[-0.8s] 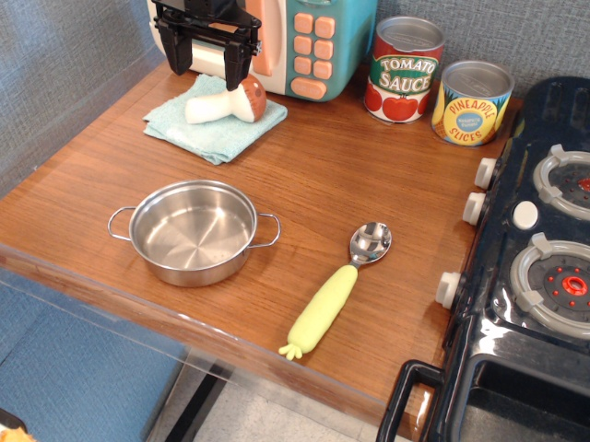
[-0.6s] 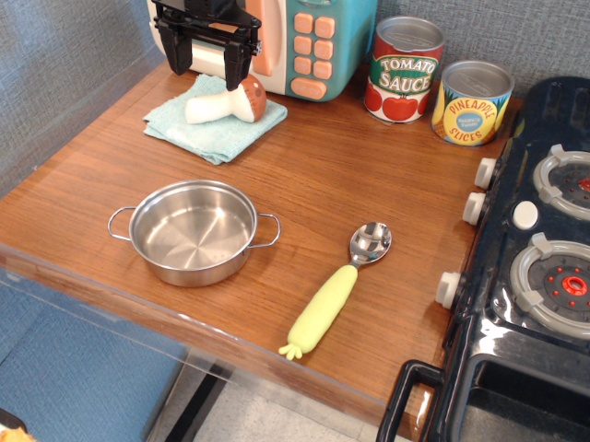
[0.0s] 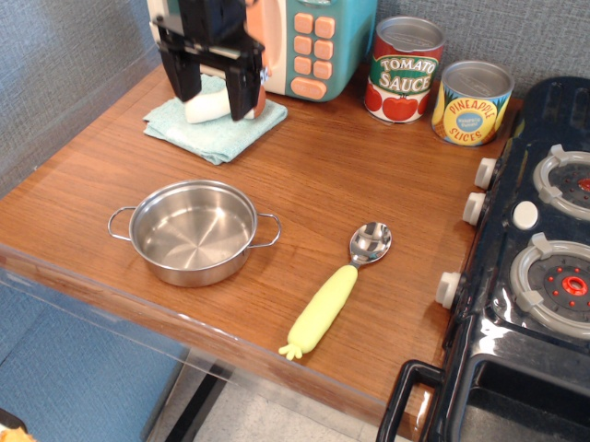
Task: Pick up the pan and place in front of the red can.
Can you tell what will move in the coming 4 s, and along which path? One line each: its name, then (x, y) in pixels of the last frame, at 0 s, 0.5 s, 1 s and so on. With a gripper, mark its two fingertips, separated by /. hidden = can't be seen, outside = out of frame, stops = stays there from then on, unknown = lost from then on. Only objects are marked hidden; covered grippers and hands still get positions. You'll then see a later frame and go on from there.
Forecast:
small steel pan: (194, 232) (194, 232) (191, 234) (185, 240) (188, 209) (217, 173) (304, 165) (328, 164) (333, 164)
black robot gripper: (186, 100)/(239, 120) (148, 156)/(199, 190) (154, 233)/(201, 276) (172, 281)/(204, 318) (203, 238)/(223, 262) (254, 189)/(266, 201) (335, 186)/(349, 196) (354, 190)/(375, 202) (323, 152)/(366, 176)

